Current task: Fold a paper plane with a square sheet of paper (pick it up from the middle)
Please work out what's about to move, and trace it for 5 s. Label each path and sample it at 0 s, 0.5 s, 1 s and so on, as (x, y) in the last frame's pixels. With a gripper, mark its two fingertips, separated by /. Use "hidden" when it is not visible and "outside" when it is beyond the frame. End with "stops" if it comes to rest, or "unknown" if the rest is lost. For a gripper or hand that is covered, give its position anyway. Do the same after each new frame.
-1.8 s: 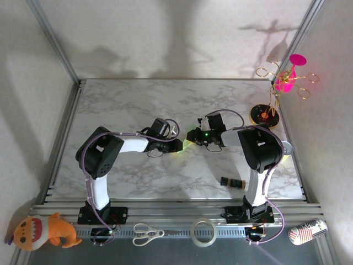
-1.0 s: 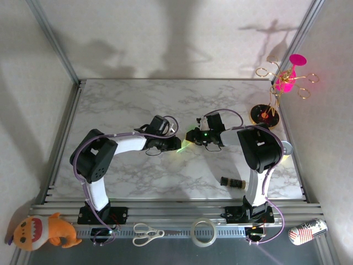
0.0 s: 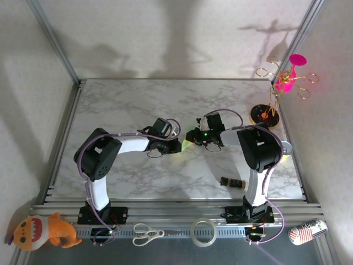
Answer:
robot's left gripper: (180, 150)/(181, 150) (180, 152)/(181, 151) (175, 147)/(180, 146) (185, 144)/(186, 144) (184, 147)/(186, 147) (184, 148)/(184, 148) (183, 149)/(183, 149) (182, 150)/(183, 150) (180, 154)/(181, 154) (180, 153)/(181, 153) (183, 150)/(184, 150)

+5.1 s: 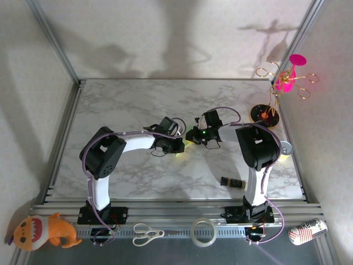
robot's left gripper: (183, 150)/(184, 150) (183, 152)/(184, 152) (183, 152)/(183, 152) (182, 153)/(182, 153) (178, 157)/(178, 157) (187, 143)/(187, 143) (184, 149)/(184, 149) (184, 149)/(185, 149) (184, 148)/(184, 148) stops

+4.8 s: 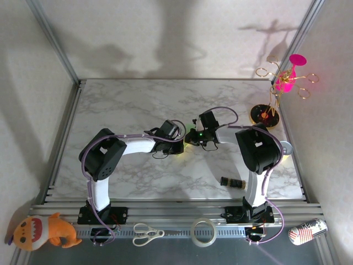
green paper plane: (188, 136) (188, 136) (188, 136) (188, 136) (188, 136) (188, 136) (188, 136) (187, 136) (187, 136) (178, 135) (165, 134)
robot's left gripper: (182, 150)/(182, 150) (182, 150)/(182, 150) (182, 150)/(182, 150) (182, 149)/(183, 149) (160, 128)/(172, 124) (132, 134)/(149, 126) (132, 134)/(148, 125) (134, 135)/(149, 127) (133, 136)/(149, 127) (131, 140)/(144, 129) (142, 141)/(148, 132)
robot's right gripper: (186, 141)/(186, 141) (191, 133)/(191, 133) (197, 126)/(197, 126) (204, 119)/(204, 119) (194, 122)/(204, 125) (183, 133)/(194, 135) (185, 134)/(194, 136) (185, 137)/(194, 138) (190, 137)/(192, 137) (184, 132)/(184, 132) (169, 131)/(169, 132)

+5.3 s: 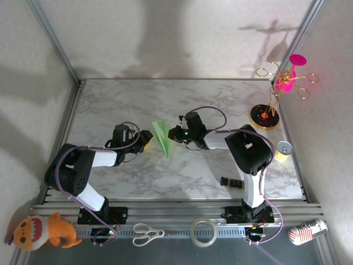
robot's left gripper: (149, 142)/(153, 136) (155, 139)/(156, 137) (157, 136)/(157, 136) (157, 138)/(157, 138) (154, 141)/(154, 141) (151, 141)/(152, 140) (153, 141)/(156, 139) (158, 141)/(161, 140) (161, 145)/(164, 143) (163, 146)/(168, 145) (164, 147)/(168, 146)

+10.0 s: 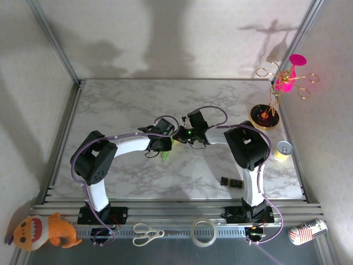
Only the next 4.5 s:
green paper plane: (167, 141) (167, 141) (167, 141) (167, 135) (168, 114) (170, 110) (172, 110) (172, 109) stops
robot's left gripper: (163, 146)/(168, 146) (163, 147)/(167, 147) (166, 148)/(168, 148) (166, 144)/(166, 144) (166, 119)/(166, 119) (168, 116)/(169, 117) (166, 117)/(170, 117) (165, 116)/(171, 116) stops
robot's right gripper: (173, 138)/(173, 138) (173, 138)/(173, 138) (173, 138)/(173, 138) (174, 132)/(180, 134) (200, 120)/(215, 125) (203, 120)/(218, 126) (201, 122)/(216, 127) stops

